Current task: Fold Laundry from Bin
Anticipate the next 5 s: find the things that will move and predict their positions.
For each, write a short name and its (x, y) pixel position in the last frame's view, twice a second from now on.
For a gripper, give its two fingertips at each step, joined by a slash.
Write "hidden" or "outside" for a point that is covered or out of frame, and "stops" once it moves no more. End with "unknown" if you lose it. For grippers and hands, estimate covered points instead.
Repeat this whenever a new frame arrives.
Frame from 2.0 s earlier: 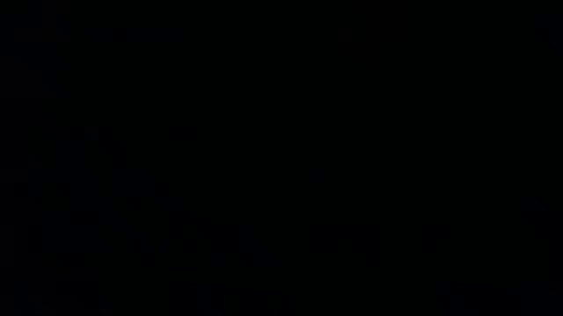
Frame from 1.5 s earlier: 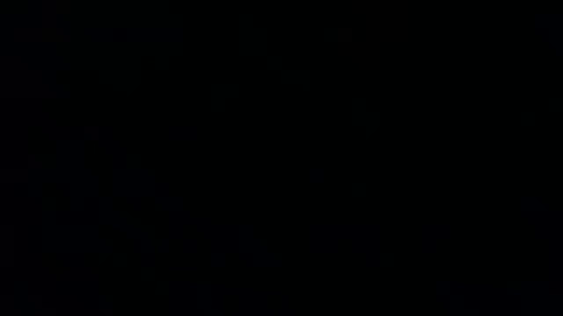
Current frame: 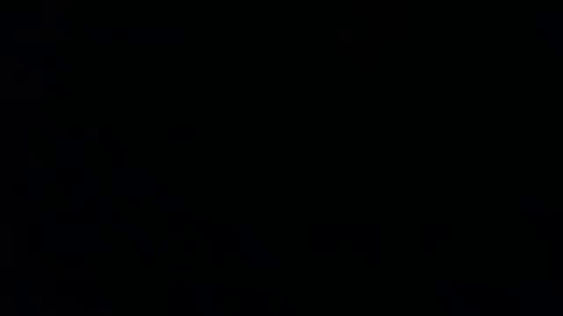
dark blue jeans: (281, 158) (281, 158) (281, 158) (281, 158) (281, 158) (281, 162) (281, 180) (281, 187) stops
right gripper: outside outside outside outside outside outside outside outside outside (95, 61)/(110, 68) (118, 86)/(135, 93)

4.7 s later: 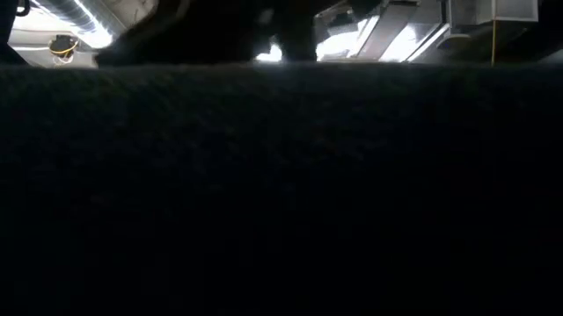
dark blue jeans: (281, 187) (281, 191) (281, 196) (281, 200) (276, 207) (274, 211) (278, 212) (281, 212) (286, 215) stops
right gripper: (95, 61)/(110, 68) (134, 102)/(151, 109) (172, 143)/(192, 149) (211, 184)/(233, 189) (186, 153)/(203, 154) (181, 131)/(195, 132) (208, 126)/(220, 128) (235, 120)/(245, 124) outside outside outside

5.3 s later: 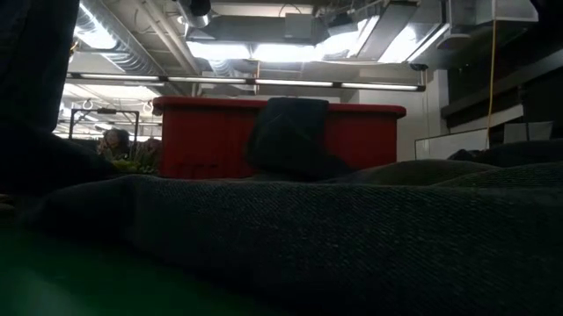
dark blue jeans: (286, 215) (286, 215) (286, 215) (283, 212) (277, 206) (274, 201) (277, 200) (273, 197) (268, 192) (265, 188) (269, 183)
right gripper: outside outside (92, 3)/(106, 1) (82, 6)/(95, 3) (90, 8)/(101, 3) (121, 7)/(130, 2) (149, 11)/(158, 5) (160, 18)/(169, 12) (194, 16)/(202, 11) (238, 11)/(246, 6) (299, 7)/(308, 3)

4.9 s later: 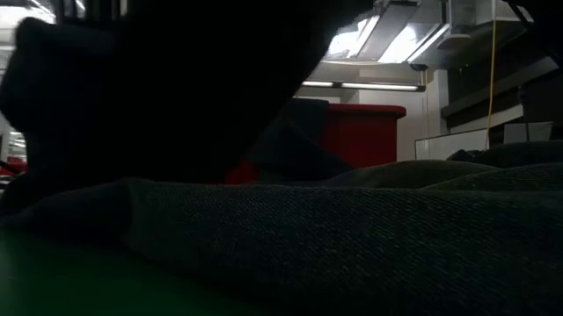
dark blue jeans: (268, 183) (273, 186) (279, 187) (285, 188) (286, 189) (286, 189) (286, 189) (284, 195) (281, 204) (279, 208) (277, 212)
left gripper: outside outside outside (198, 101)/(224, 101) (117, 87)/(147, 87) outside outside outside outside outside outside
right gripper: (299, 7)/(308, 3) outside outside (456, 92)/(466, 90) (456, 92)/(466, 90) (456, 92)/(466, 90) (456, 92)/(466, 90) (444, 94)/(456, 92) (429, 97)/(444, 95) (411, 111)/(445, 108) (392, 125)/(446, 121)

